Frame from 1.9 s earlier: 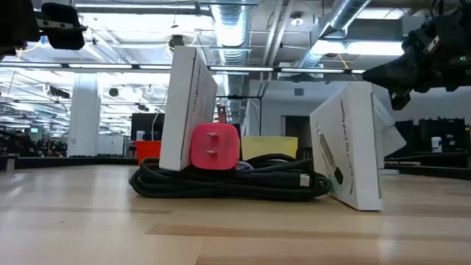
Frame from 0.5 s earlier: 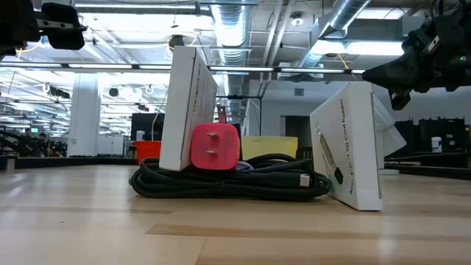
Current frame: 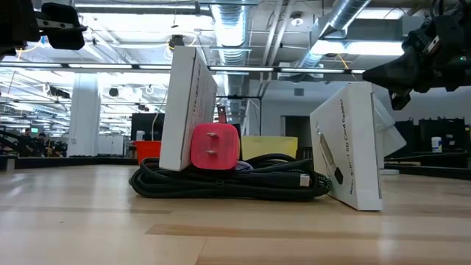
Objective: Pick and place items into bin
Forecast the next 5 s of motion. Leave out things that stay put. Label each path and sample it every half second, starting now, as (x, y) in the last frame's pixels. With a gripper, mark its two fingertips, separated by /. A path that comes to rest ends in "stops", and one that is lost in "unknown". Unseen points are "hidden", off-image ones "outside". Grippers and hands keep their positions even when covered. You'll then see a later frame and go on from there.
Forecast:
robot's right gripper: (362, 78)/(362, 78) (362, 78)/(362, 78) (362, 78)/(362, 78) (364, 38)/(364, 39) outside outside outside outside outside (333, 20)/(333, 21) (378, 62)/(383, 65)

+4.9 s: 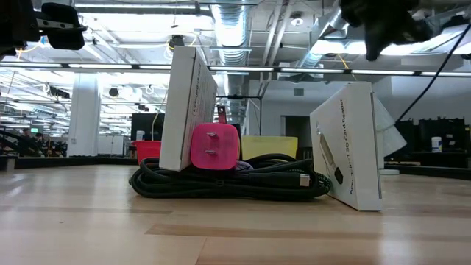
robot's right gripper: (373, 61)/(376, 63) (352, 33)/(364, 43) (351, 45)/(371, 57) (317, 52)/(349, 69) (316, 49)/(343, 62) (301, 38)/(321, 52) (309, 26)/(328, 42) (313, 28)/(350, 51) (319, 41)/(360, 59) (298, 25)/(337, 37) (296, 38)/(337, 49)

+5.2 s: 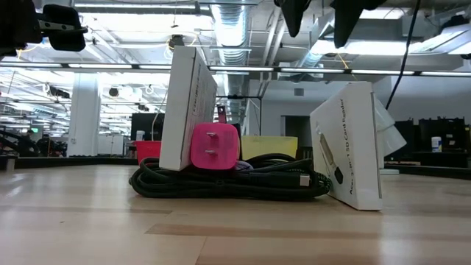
robot's right gripper: (294, 37)/(336, 49) (295, 55)/(338, 64) (296, 67)/(339, 75) (294, 80)/(338, 86) (296, 84)/(339, 89) (295, 85)/(337, 89) (298, 108)/(340, 109) (299, 108)/(341, 108) (305, 120)/(346, 118) (312, 129)/(348, 125) (325, 127)/(339, 126)

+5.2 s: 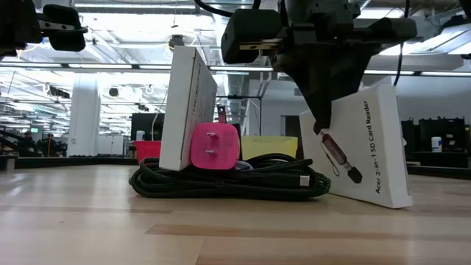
white Acer SD card reader box: (356, 146) (359, 114) (339, 94) (314, 80) (310, 83) (320, 99) (322, 112) (323, 117) (321, 118) (318, 118) (317, 136)
robot's right gripper: (327, 127)/(340, 125) (332, 100)/(344, 99) (313, 66)/(322, 67) (299, 57)/(306, 58) (303, 74)/(309, 75) (316, 94)/(321, 93) (317, 106)/(323, 105) (316, 111)/(323, 110) (314, 111)/(322, 111) (312, 111)/(319, 111) (309, 111)/(320, 111)

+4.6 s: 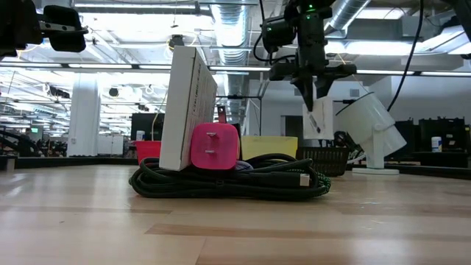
white Acer SD card reader box: (318, 119) (317, 141) (316, 149) stops
robot's right gripper: (311, 111)/(319, 111) (308, 111)/(321, 111) (306, 111)/(322, 111) (304, 106)/(320, 106) (307, 93)/(327, 96) (355, 66)/(360, 73) (375, 50)/(375, 58) (303, 26)/(319, 45) (231, 3)/(261, 31) (227, 9)/(254, 34) outside/(214, 1)

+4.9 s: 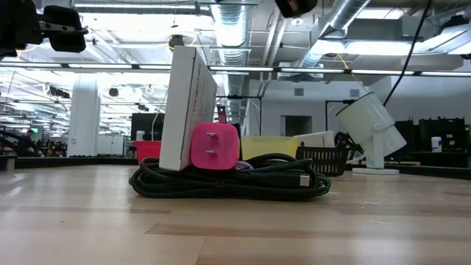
robot's right gripper: outside (220, 7)/(246, 33) (216, 19)/(248, 45) (204, 11)/(239, 35) (196, 15)/(234, 35) (194, 36)/(234, 53) (184, 49)/(225, 67) (180, 50)/(222, 68) (181, 50)/(223, 68) (183, 51)/(224, 69) (181, 62)/(223, 79)

